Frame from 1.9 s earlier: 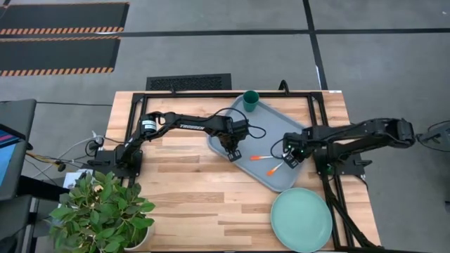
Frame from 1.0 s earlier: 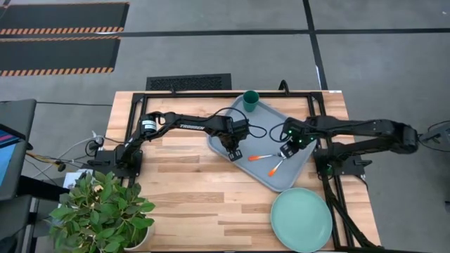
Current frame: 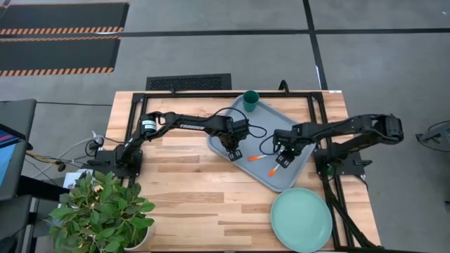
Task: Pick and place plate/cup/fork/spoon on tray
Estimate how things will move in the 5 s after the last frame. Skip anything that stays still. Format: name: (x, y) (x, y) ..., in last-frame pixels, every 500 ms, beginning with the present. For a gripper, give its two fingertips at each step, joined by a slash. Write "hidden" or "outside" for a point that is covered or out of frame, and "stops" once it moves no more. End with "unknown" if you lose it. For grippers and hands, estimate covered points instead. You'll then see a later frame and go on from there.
robot's right gripper: (285, 159)/(289, 155) (280, 148)/(284, 145) (263, 143)/(266, 139) (261, 152)/(263, 148) (270, 155)/(272, 150) (289, 159)/(292, 155) (293, 160)/(296, 156) (284, 154)/(287, 150) (282, 147)/(286, 144) (282, 145)/(285, 142) (278, 143)/(282, 140)

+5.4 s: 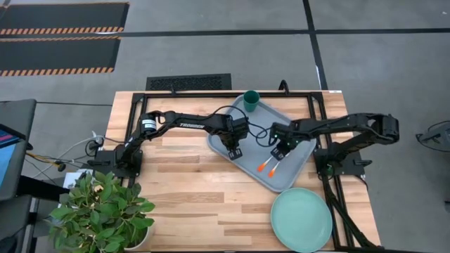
robot's left gripper: (235, 146)/(235, 146) (236, 146)/(236, 146) (237, 146)/(237, 146) (237, 146)/(237, 146) (237, 146)/(237, 146) (237, 146)/(237, 146) (237, 146)/(237, 146) (237, 146)/(237, 146) (245, 144)/(245, 144) (249, 155)/(251, 159) (249, 174)/(251, 180)
robot's right gripper: (279, 150)/(283, 146) (281, 150)/(284, 146) (291, 148)/(295, 145) (289, 141)/(293, 138) (291, 143)/(296, 140) (289, 144)/(293, 141) (289, 143)/(293, 139) (294, 149)/(298, 146) (307, 175)/(312, 171) (317, 193)/(323, 186) (313, 198)/(318, 191)

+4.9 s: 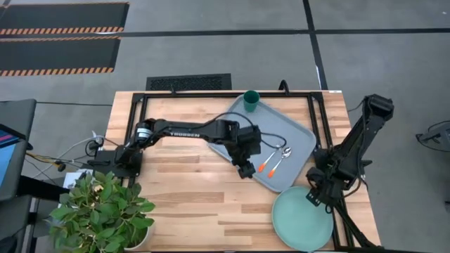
mint green plate: (302, 219) (301, 221) (281, 209) (274, 201) (266, 194) (259, 186) (256, 180) (251, 159) (256, 138) (260, 136) (264, 134)
robot's left gripper: (249, 172)/(251, 177) (249, 181)/(253, 187) (249, 174)/(254, 179) (244, 174)/(249, 179) (245, 171)/(250, 176) (247, 172)/(248, 173) (246, 169)/(246, 169) (240, 148)/(240, 148) (242, 127)/(242, 127) (246, 125)/(248, 126) (235, 120)/(240, 123)
robot's right gripper: (313, 197)/(319, 191) (315, 200)/(315, 199) (299, 190)/(299, 190) (287, 178)/(287, 178) (279, 170)/(279, 170) (276, 162)/(276, 162) (275, 160)/(276, 159) (281, 152)/(285, 144) (290, 133)/(292, 126) (290, 130)/(291, 129) (291, 126)/(291, 126)

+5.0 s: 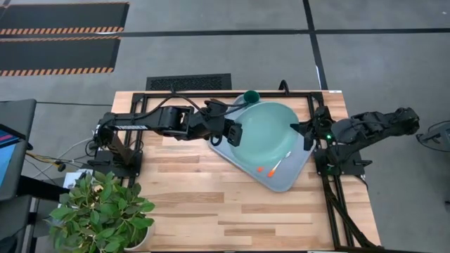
mint green plate: (264, 134) (263, 134) (255, 134) (248, 145) (229, 132) (229, 129) (242, 132) (243, 134) (242, 134) stops
robot's left gripper: (235, 120)/(240, 123) (237, 121)/(238, 122) (229, 119)/(229, 119) (233, 133)/(233, 133) (202, 113)/(202, 113) (206, 124)/(206, 124) (222, 134)/(222, 134) (222, 134)/(222, 134) (220, 138)/(220, 138) (220, 139)/(220, 139) (220, 140)/(224, 139)
robot's right gripper: (291, 126)/(291, 126) (291, 126)/(291, 126) (297, 127)/(300, 121) (305, 123)/(307, 118) stops

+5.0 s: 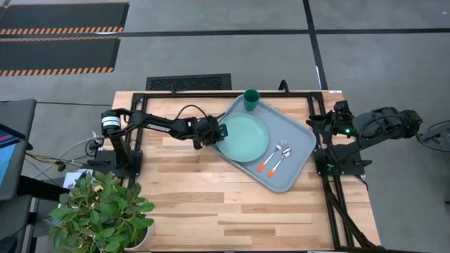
robot's left gripper: (220, 140)/(224, 139) (222, 141)/(229, 138) (215, 140)/(223, 138) (221, 114)/(226, 115) (176, 90)/(177, 98) (166, 114)/(165, 121) (173, 128)/(174, 135) (164, 123)/(166, 130) (175, 136)/(175, 143) stops
robot's right gripper: (306, 122)/(309, 117) (306, 122)/(309, 117) (306, 122)/(309, 117) (307, 118)/(311, 113) (330, 104)/(331, 98) (304, 120)/(305, 114) (285, 136)/(287, 130) (288, 128)/(291, 122) (283, 132)/(286, 126) stops

